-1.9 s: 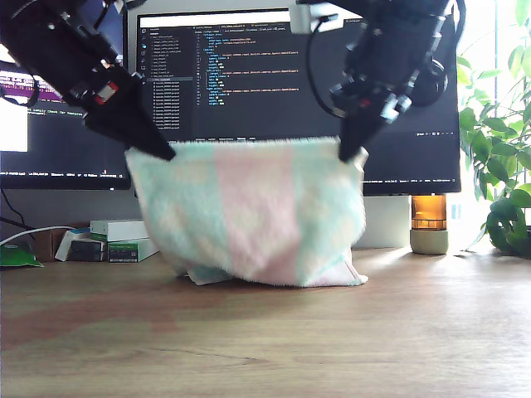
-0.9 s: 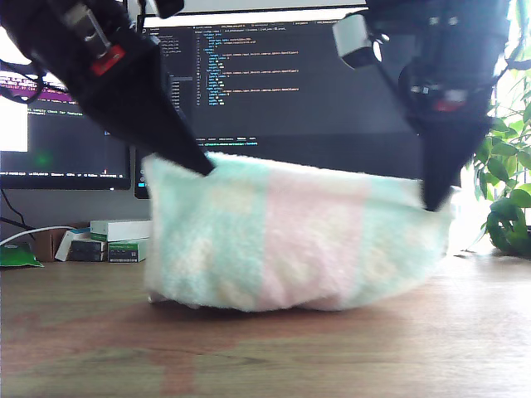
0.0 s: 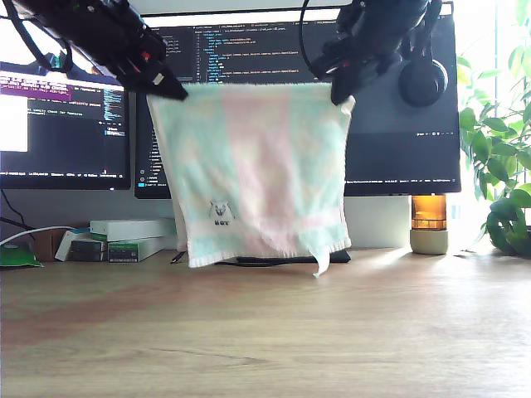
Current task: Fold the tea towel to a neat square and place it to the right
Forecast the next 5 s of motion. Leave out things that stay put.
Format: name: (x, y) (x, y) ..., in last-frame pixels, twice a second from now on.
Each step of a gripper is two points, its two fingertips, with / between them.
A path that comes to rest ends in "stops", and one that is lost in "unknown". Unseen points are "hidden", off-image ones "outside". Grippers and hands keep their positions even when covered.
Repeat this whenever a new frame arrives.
pastel striped tea towel: (256, 172) (269, 210) (278, 241) (291, 268) (304, 294) (305, 303) (302, 307) (299, 308) (295, 308) stops
left gripper: (183, 99)/(186, 95) (174, 143)/(179, 138) (164, 183)/(170, 177) (164, 212)/(172, 206) (182, 247)/(190, 241) (198, 271)/(204, 265) (199, 289)/(205, 284) (198, 301)/(204, 296) (196, 290)/(202, 286) (192, 238)/(197, 234) (182, 178)/(186, 174)
right gripper: (335, 103)/(340, 99) (383, 159)/(388, 154) (422, 198)/(427, 192) (465, 219)/(468, 212) (454, 252)/(458, 245) (402, 272)/(407, 267) (392, 282)/(397, 277) (384, 280)/(397, 270) (376, 267)/(391, 258) (371, 247)/(382, 243) (369, 193)/(376, 189)

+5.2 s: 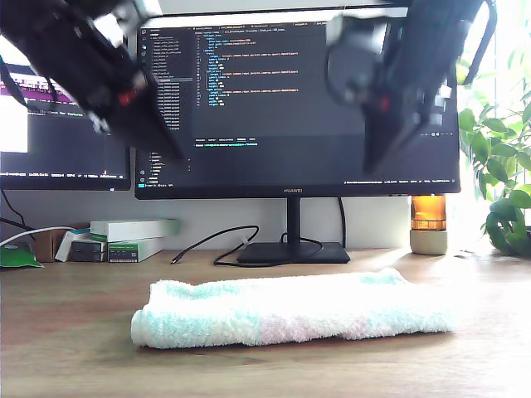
pastel striped tea towel: (292, 308) (292, 308) (292, 308) (292, 308) (293, 308) (298, 308) (310, 312) (322, 323) (334, 333) stops
left gripper: (178, 162)/(183, 158) (158, 167)/(162, 162) (144, 188)/(149, 183) (167, 262)/(172, 257) (180, 299)/(186, 293) (199, 304)/(204, 300) (214, 301)/(219, 297) (254, 298)/(259, 294) (295, 295)/(299, 292) stops
right gripper: (368, 172)/(374, 168) (384, 193)/(389, 189) (411, 236)/(414, 231) (400, 266)/(396, 261) (404, 293)/(401, 289) (415, 311)/(408, 306) (421, 325)/(411, 320) (368, 346)/(360, 339) (315, 367)/(309, 359) (345, 368)/(339, 360) (375, 368)/(369, 362)

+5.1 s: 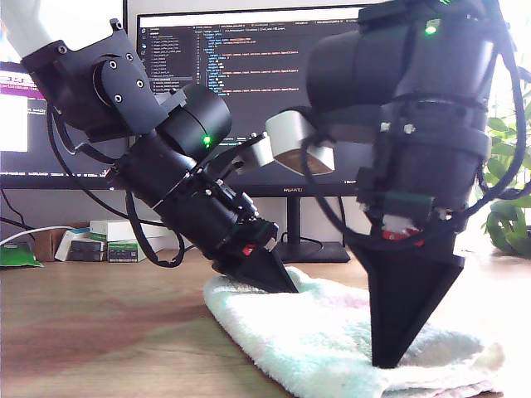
pastel striped tea towel: (332, 333) (293, 334) (263, 335) (264, 334) (264, 333) (264, 333) (264, 333) (264, 333) (264, 333) (272, 333) (277, 333)
left gripper: (295, 296)/(299, 293) (293, 296)/(297, 293) (292, 297)/(296, 294) (288, 280)/(292, 277) (269, 233)/(273, 229) (240, 203)/(244, 198) (216, 213)/(220, 206) (223, 261)/(228, 255) (227, 318)/(232, 313) (237, 318)/(242, 314) (242, 317)/(246, 313)
right gripper: (384, 368)/(378, 362) (314, 376)/(308, 371) (258, 383)/(253, 377) (257, 343)/(252, 336) (264, 249)/(260, 243) (323, 191)/(320, 185) (428, 166)/(426, 160) (444, 261)/(424, 240) (402, 332)/(364, 288) (380, 376)/(349, 322) (334, 304)/(338, 290)

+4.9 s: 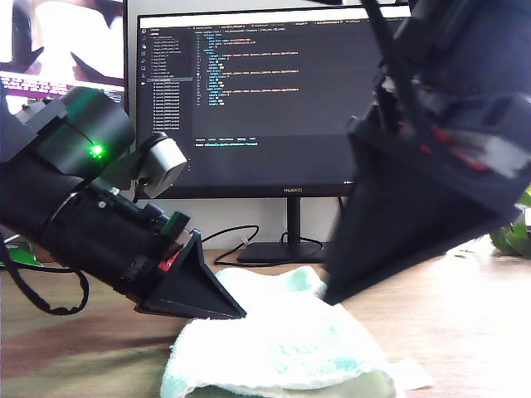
pastel striped tea towel: (276, 333) (279, 333) (279, 333) (279, 333) (279, 333) (274, 334) (267, 334) (255, 331) (263, 295) (269, 281) (276, 269)
left gripper: (241, 318)/(246, 313) (244, 317)/(248, 313) (244, 317)/(248, 313) (244, 317)/(248, 313) (244, 317)/(248, 313) (244, 317)/(248, 313) (245, 318)/(249, 313) (249, 321)/(253, 316) (253, 323)/(257, 318) (248, 326)/(253, 321) (234, 332)/(238, 327)
right gripper: (331, 302)/(328, 286) (344, 314)/(377, 308) (446, 362)/(397, 310) (464, 393)/(374, 322) (444, 396)/(364, 348) (404, 396)/(349, 355) (348, 393)/(329, 352) (327, 386)/(317, 352) (338, 330)/(333, 294) (342, 295)/(350, 264) (335, 234)/(366, 218)

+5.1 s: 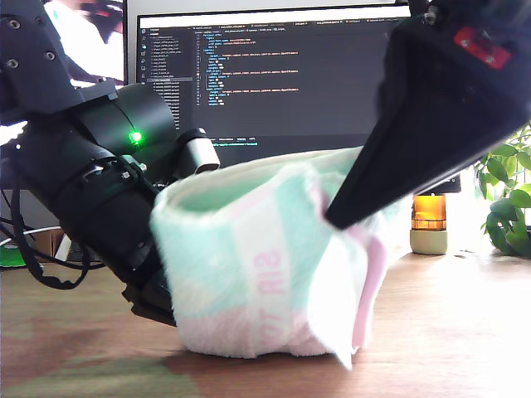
pastel striped tea towel: (277, 267) (286, 273) (283, 293) (280, 308) (278, 322) (286, 324) (297, 323) (288, 327) (279, 331) (274, 333) (274, 333)
left gripper: (231, 333)/(236, 328) (219, 346)/(224, 341) (206, 370)/(213, 364) (203, 354)/(210, 347) (202, 327)/(209, 321) (203, 339)/(210, 333) (204, 362)/(212, 355) (204, 352)/(211, 346) (203, 342)/(210, 336) (201, 303)/(207, 297) (194, 218)/(200, 212)
right gripper: (334, 222)/(369, 209) (342, 211)/(386, 200) (330, 219)/(377, 212) (327, 254)/(373, 246) (326, 295)/(370, 286) (325, 294)/(367, 282) (324, 281)/(365, 268) (331, 297)/(368, 286) (338, 312)/(371, 305) (342, 322)/(373, 316) (342, 322)/(373, 316)

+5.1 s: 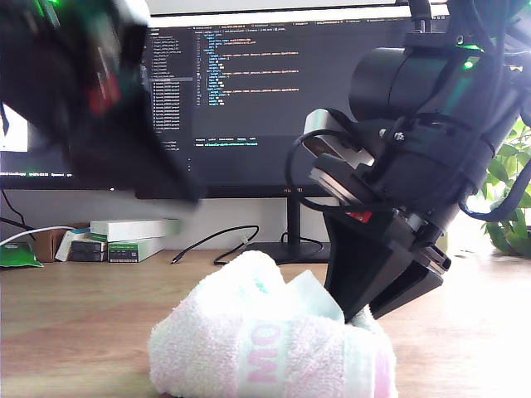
pastel striped tea towel: (274, 333) (274, 333) (275, 337) (277, 339) (285, 335) (287, 334) (287, 335) (292, 333) stops
left gripper: (192, 201)/(199, 195) (218, 247)/(226, 240) (230, 306)/(237, 299) (238, 338)/(243, 332) (242, 341)/(247, 335) (242, 340)/(248, 334) (242, 340)/(248, 334) (250, 332)/(255, 325) (234, 271)/(241, 264) (244, 265)/(250, 258) (255, 270)/(260, 263)
right gripper: (342, 322)/(373, 316) (342, 322)/(373, 316) (342, 322)/(373, 316) (342, 322)/(373, 316) (336, 283)/(365, 272) (325, 257)/(344, 249) (314, 237)/(319, 233) (301, 279)/(309, 275) (289, 271)/(296, 267) (241, 277)/(249, 273) (247, 276)/(255, 273)

